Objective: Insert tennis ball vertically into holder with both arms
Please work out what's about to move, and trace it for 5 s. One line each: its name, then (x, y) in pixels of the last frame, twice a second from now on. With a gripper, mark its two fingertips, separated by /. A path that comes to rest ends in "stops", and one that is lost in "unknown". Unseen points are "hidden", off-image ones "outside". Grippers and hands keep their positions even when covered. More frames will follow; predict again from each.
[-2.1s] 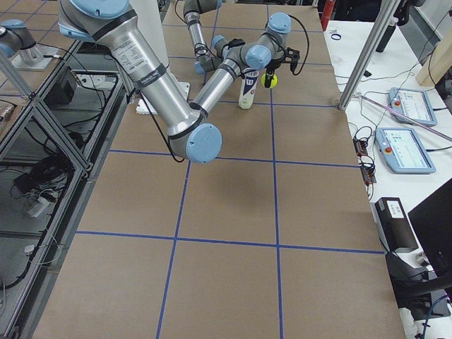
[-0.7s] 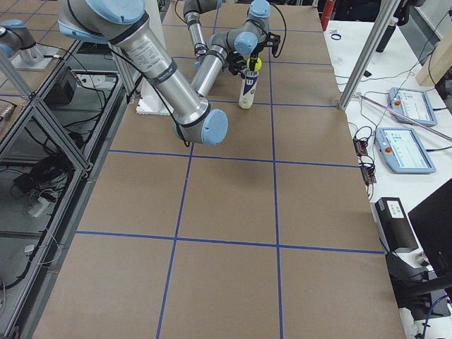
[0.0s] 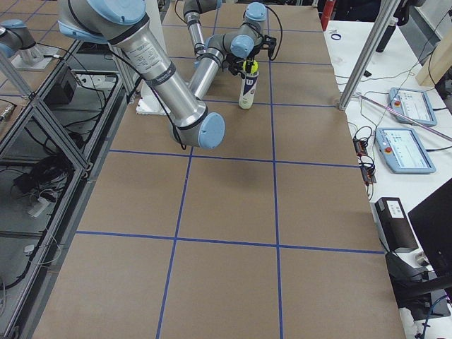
yellow tennis ball: (250, 67) (248, 84) (246, 100) (246, 100) (246, 100) (246, 100) (246, 100) (246, 100) hidden hidden hidden
robot's left gripper: (257, 75)/(245, 79) (257, 75)/(245, 79) (257, 75)/(245, 79) (257, 74)/(244, 78) (256, 69)/(242, 73) (252, 57)/(238, 60) (257, 46)/(246, 50) (274, 38)/(267, 43) (290, 26)/(287, 34) (300, 16)/(299, 26) (295, 12)/(296, 19)
robot's right gripper: (251, 63)/(249, 73) (251, 62)/(248, 74) (251, 61)/(248, 75) (252, 63)/(249, 78) (257, 65)/(254, 80) (264, 72)/(261, 87) (275, 93)/(273, 109) (284, 108)/(283, 125) (291, 121)/(291, 138) (291, 133)/(291, 150) (294, 145)/(295, 163)

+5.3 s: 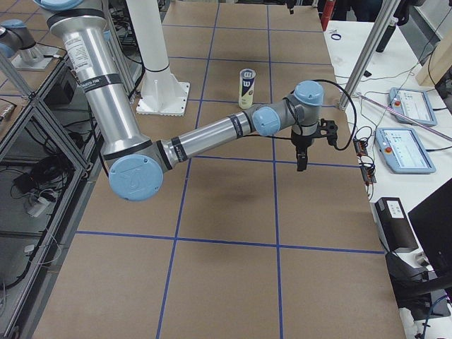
robot's left gripper: (289, 10)/(291, 15) (275, 4)/(275, 9) outside outside outside/(260, 2) outside/(259, 3) outside/(260, 3) outside/(259, 3) outside/(258, 5) outside/(255, 6) outside/(253, 5)
robot's right gripper: (298, 151)/(300, 170) (296, 172)/(299, 193) (284, 190)/(286, 212) (280, 195)/(282, 217) (280, 192)/(282, 215) (278, 194)/(280, 217) stops

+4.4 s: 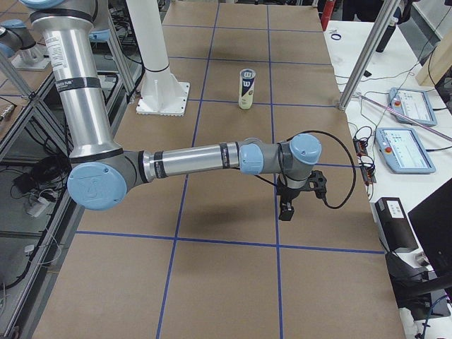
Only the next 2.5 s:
robot's right gripper: (279, 196)/(282, 218) (278, 197)/(281, 220) (277, 196)/(280, 218) (276, 198)/(279, 220) (274, 200)/(277, 222) (271, 204)/(275, 226)

